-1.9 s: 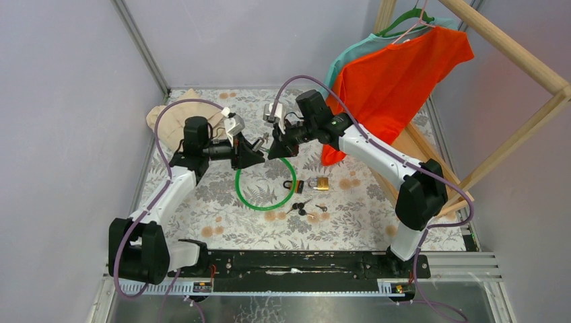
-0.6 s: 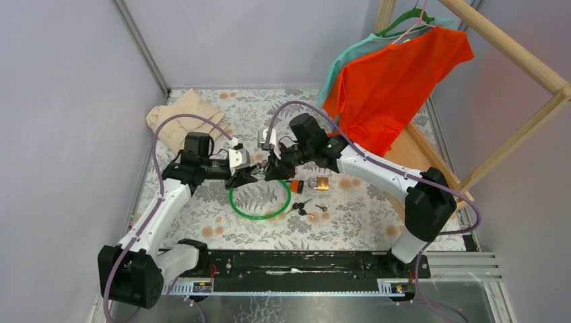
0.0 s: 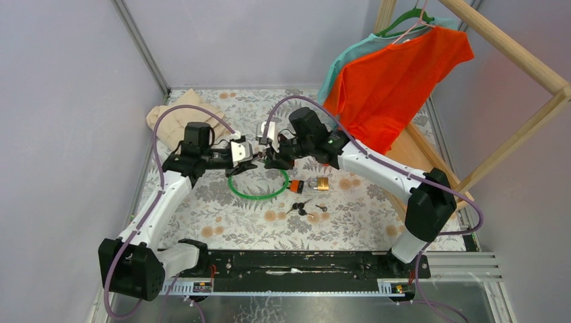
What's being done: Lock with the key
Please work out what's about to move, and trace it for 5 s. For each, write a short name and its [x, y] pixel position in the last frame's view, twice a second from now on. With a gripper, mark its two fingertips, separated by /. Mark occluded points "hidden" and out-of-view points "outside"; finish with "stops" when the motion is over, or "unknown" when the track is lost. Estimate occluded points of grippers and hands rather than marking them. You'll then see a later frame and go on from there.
robot's left gripper: [259, 161]/[259, 166] [258, 168]/[258, 173] [260, 171]/[260, 176] [260, 170]/[261, 175] [261, 170]/[262, 174] [260, 167]/[261, 172] [266, 159]/[267, 162] [266, 158]/[267, 162] [267, 153]/[268, 158] [268, 162]/[269, 166] [270, 164]/[270, 169]
robot's right gripper: [265, 166]/[265, 163] [266, 173]/[266, 169] [266, 175]/[268, 164] [268, 175]/[271, 161] [273, 172]/[276, 158] [272, 174]/[272, 173] [269, 167]/[269, 165] [268, 165]/[268, 164] [269, 162]/[270, 160] [271, 170]/[271, 167] [272, 173]/[274, 164]

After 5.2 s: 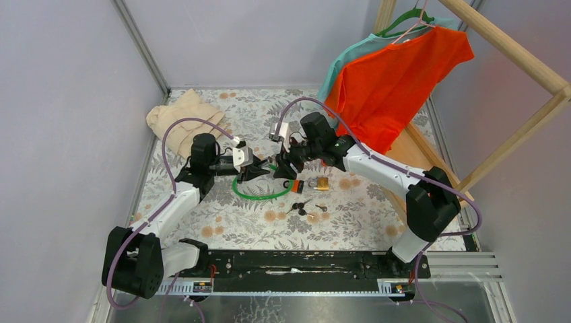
robot's right gripper: [275, 175]/[278, 161] [284, 175]/[288, 156] [281, 156]/[282, 134] [278, 171]/[276, 153] [276, 166]/[275, 156] [275, 163]/[275, 159] [273, 164]/[275, 160] [274, 171]/[280, 158] [282, 174]/[287, 162] [277, 166]/[281, 156] [274, 163]/[276, 159]

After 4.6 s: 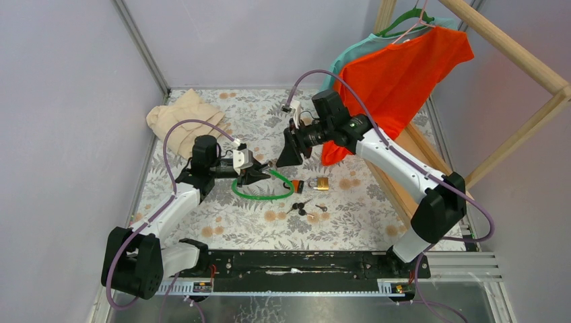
green cable lock: [262, 181] [262, 181] [262, 181] [262, 181] [262, 181] [262, 181] [262, 182] [262, 182] [262, 182] [253, 182] [252, 174]
small silver keys: [275, 163] [275, 163] [275, 162] [274, 161] [274, 161] [275, 161] [273, 163] [272, 159] [287, 151] [296, 156] [286, 175]
robot's left gripper: [272, 171]/[272, 175] [272, 171]/[272, 175] [272, 171]/[272, 175] [272, 171]/[272, 175] [272, 172]/[272, 176] [272, 172]/[272, 177] [272, 172]/[272, 177] [272, 172]/[272, 176] [271, 174]/[271, 178] [259, 163]/[261, 166] [252, 158]/[254, 158]
robot's right gripper: [277, 165]/[280, 157] [274, 162]/[275, 160] [275, 160]/[275, 159] [275, 158]/[275, 157] [277, 160]/[276, 156] [277, 164]/[275, 157] [274, 164]/[273, 160] [276, 158]/[276, 158] [292, 141]/[292, 141] [299, 150]/[299, 150] [293, 164]/[293, 164]

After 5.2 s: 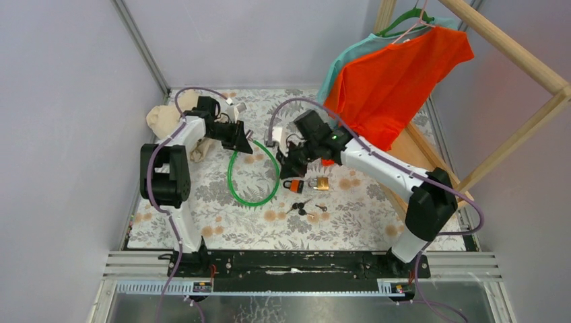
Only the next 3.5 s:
small silver keys: [281, 182] [266, 203] [261, 222] stops
robot's left gripper: [250, 150]/[252, 150] [239, 152]/[247, 154] [199, 123]/[219, 126] [206, 129]/[225, 133] [202, 116]/[221, 120] [209, 123]/[232, 131] [205, 126]/[229, 136] [205, 127]/[229, 137]
robot's right gripper: [281, 176]/[281, 176] [267, 198]/[267, 198] [261, 220]/[261, 218] [266, 209]/[270, 187] [318, 150]/[335, 130] [362, 133]/[389, 123] [370, 144]/[398, 135] [372, 142]/[400, 134]

